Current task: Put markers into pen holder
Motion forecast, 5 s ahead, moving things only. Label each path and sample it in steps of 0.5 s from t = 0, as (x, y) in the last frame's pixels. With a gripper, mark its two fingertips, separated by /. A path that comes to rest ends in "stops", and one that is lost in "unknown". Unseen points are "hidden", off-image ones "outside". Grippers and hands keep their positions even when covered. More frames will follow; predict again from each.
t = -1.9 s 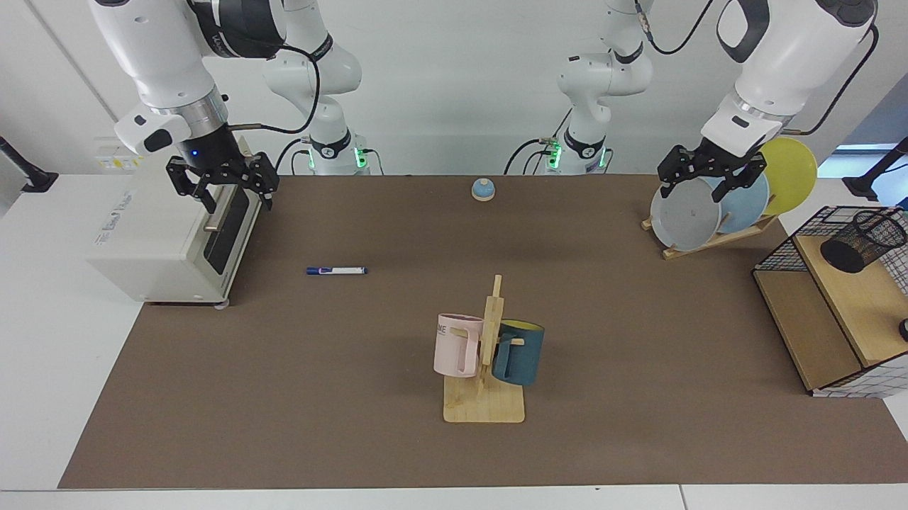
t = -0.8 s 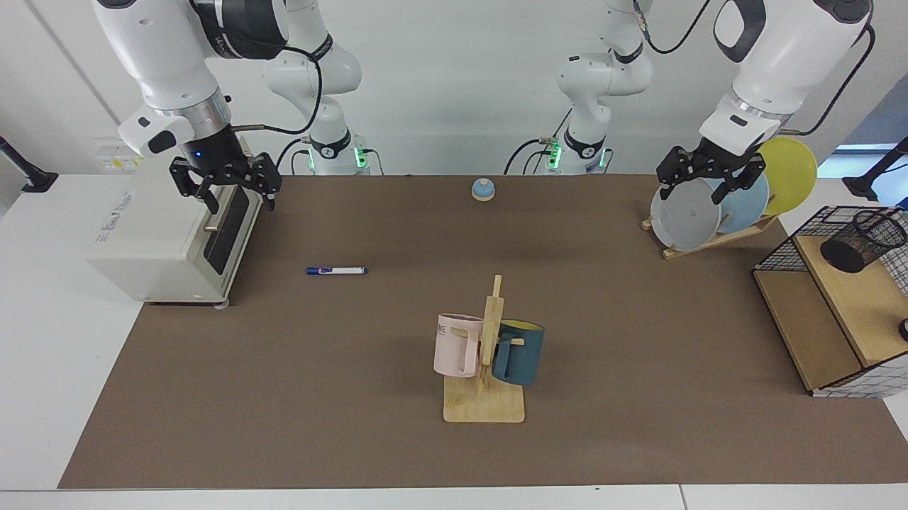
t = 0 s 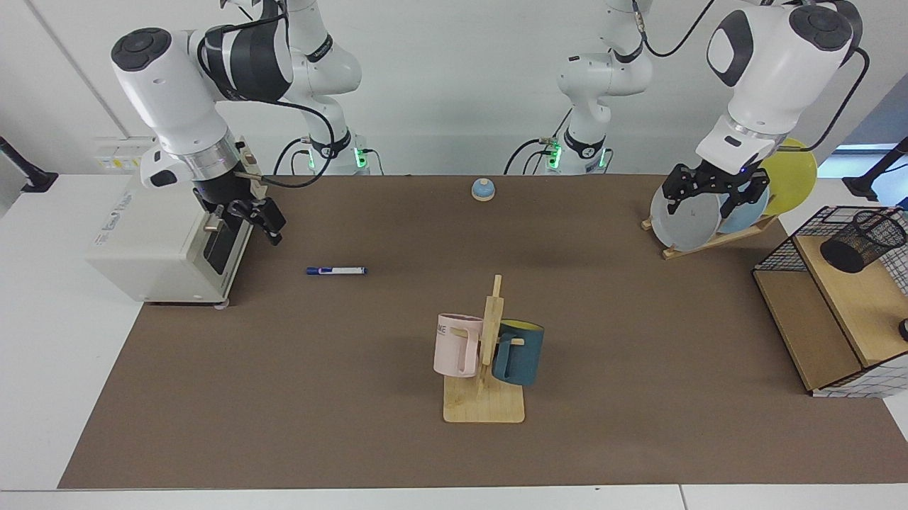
white marker with blue cap: (336, 271) (336, 271) (336, 271) (336, 271) (336, 271) (336, 265) (339, 255) (349, 234) (415, 199) (495, 180) (530, 188)
robot's left gripper: (672, 212)/(722, 215) (669, 216)/(718, 220) (668, 205)/(717, 222) (673, 201)/(719, 224) (667, 199)/(708, 227) (666, 200)/(704, 231) (665, 201)/(702, 232) (658, 202)/(683, 236) (631, 196)/(648, 232) (603, 176)/(621, 211) (585, 162)/(605, 193)
robot's right gripper: (239, 230)/(278, 242) (288, 220)/(302, 249) (312, 241)/(316, 273) (315, 240)/(318, 272) (314, 244)/(318, 275) (317, 253)/(320, 269) (320, 255)/(322, 260) (332, 232)/(335, 237) (395, 198)/(398, 203) (487, 191)/(488, 197) (509, 197)/(510, 204)

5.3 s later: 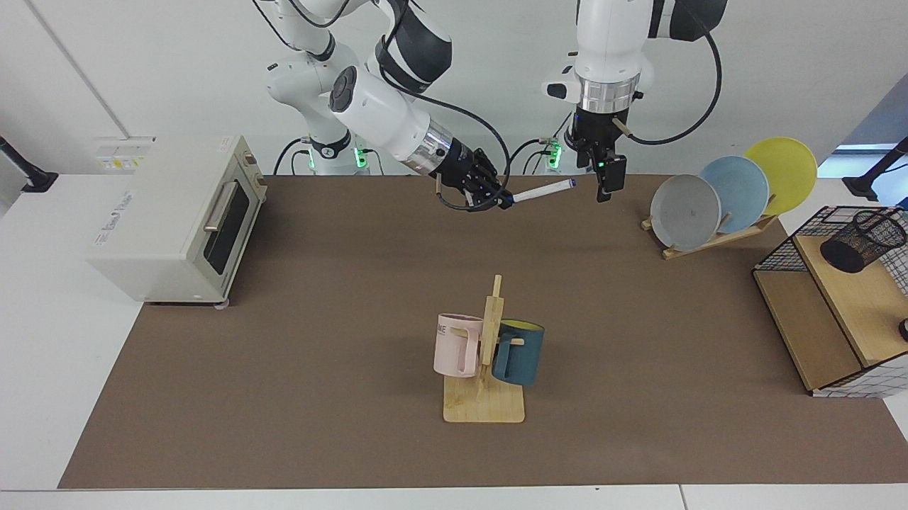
white marker with blue cap: (538, 193) (538, 192) (538, 192) (554, 200) (617, 225) (698, 231) (810, 222) (873, 204) (894, 202) (894, 211) (879, 220)
robot's left gripper: (579, 170)/(598, 202) (555, 176)/(569, 207) (556, 193)/(558, 200) (568, 196)/(571, 204) (642, 211)/(648, 218) (732, 211)/(741, 217) (845, 197)/(855, 202) outside outside outside (885, 189)/(894, 195)
robot's right gripper: (508, 199)/(508, 206) (511, 197)/(511, 204) (510, 200)/(510, 207) (507, 197)/(508, 212) (428, 175)/(453, 198) (312, 191)/(353, 196) (262, 200)/(311, 202) (243, 196)/(291, 198) (242, 198)/(290, 200) (236, 200)/(286, 199) (232, 200)/(282, 199)

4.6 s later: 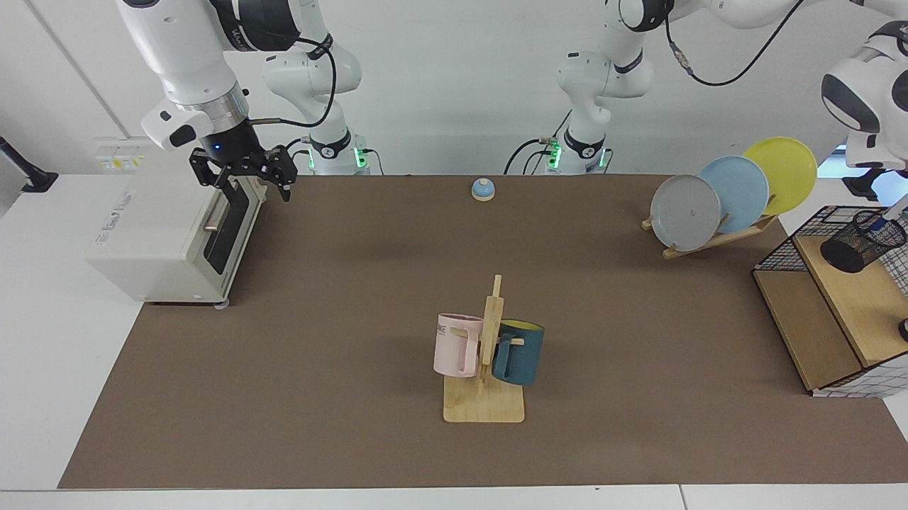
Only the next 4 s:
white marker with blue cap: (891, 214) (875, 222) (867, 226) (871, 227) stops
robot's left gripper: outside (883, 189)/(895, 196) (873, 174)/outside (813, 196)/(864, 224) (724, 226)/(778, 245) (683, 235)/(736, 247) (677, 201)/(727, 207) (673, 203)/(722, 209) (688, 205)/(739, 211)

